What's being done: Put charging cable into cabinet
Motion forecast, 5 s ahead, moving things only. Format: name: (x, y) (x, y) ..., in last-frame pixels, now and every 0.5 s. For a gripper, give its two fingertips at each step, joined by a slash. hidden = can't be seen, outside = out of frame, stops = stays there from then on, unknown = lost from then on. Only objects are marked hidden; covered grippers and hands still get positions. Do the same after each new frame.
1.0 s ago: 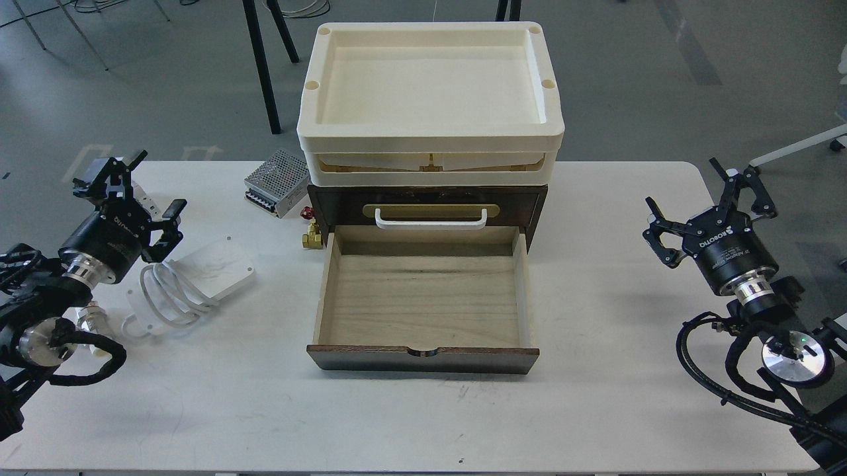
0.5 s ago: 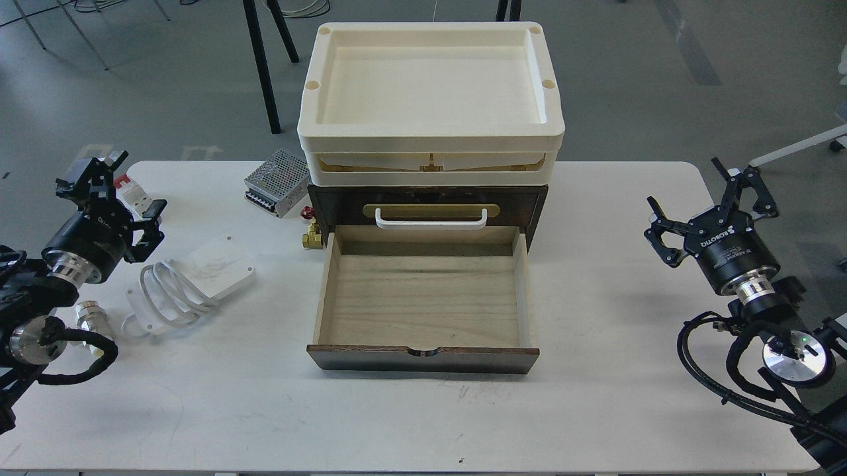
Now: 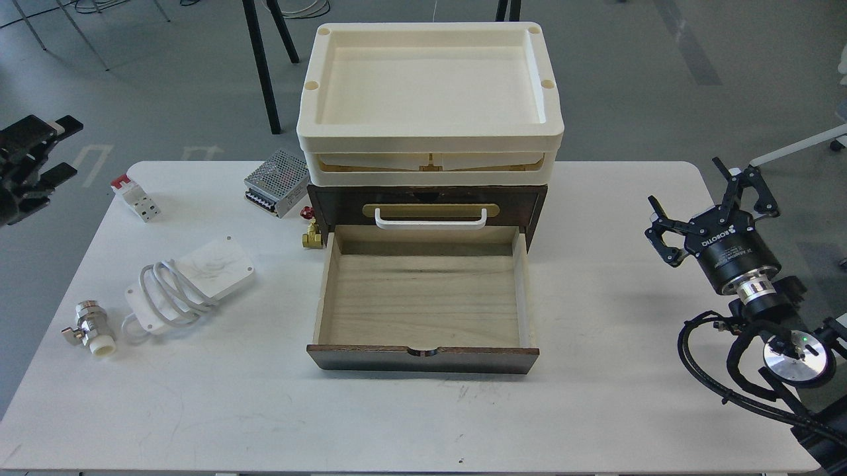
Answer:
white power strip with coiled cable: (189, 287) (189, 287) (189, 287) (189, 287) (192, 284) (187, 277) (109, 238) (21, 102) hidden hidden (397, 201)
robot's left gripper: (83, 140)/(77, 181) (102, 213)/(53, 217) (140, 296)/(94, 290) (183, 296)/(142, 293) (195, 291)/(175, 288) (184, 295)/(182, 294) (125, 260)/(123, 260) outside outside (209, 1)/outside (360, 209)/(358, 207)

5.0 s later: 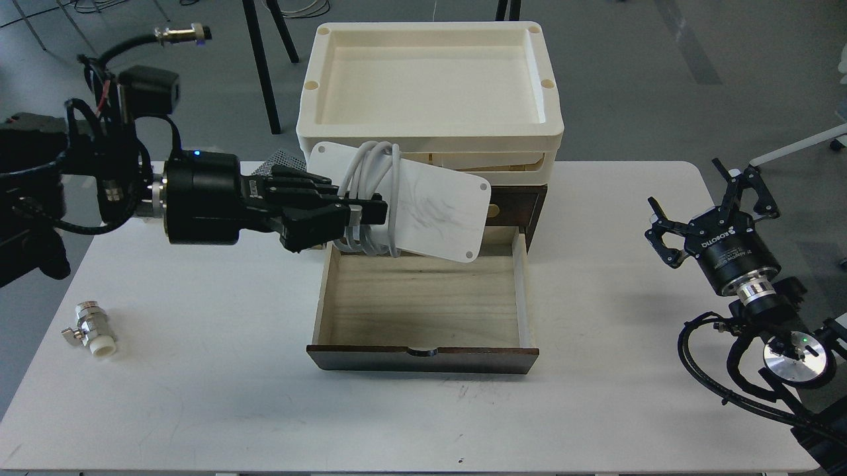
white power strip with coiled cable: (397, 201) (421, 254) (430, 270) (430, 280) (431, 288) (429, 296) (429, 308) (429, 305) (417, 301) stops
robot's left gripper: (361, 213)/(360, 211) (391, 267)/(389, 264) (411, 283)/(409, 282) (427, 308)/(422, 305) (439, 312)/(416, 297) (438, 314)/(413, 294) (437, 325)/(412, 299) (433, 316)/(409, 290) (414, 310)/(388, 284) (398, 295)/(372, 269) (360, 277)/(333, 251)

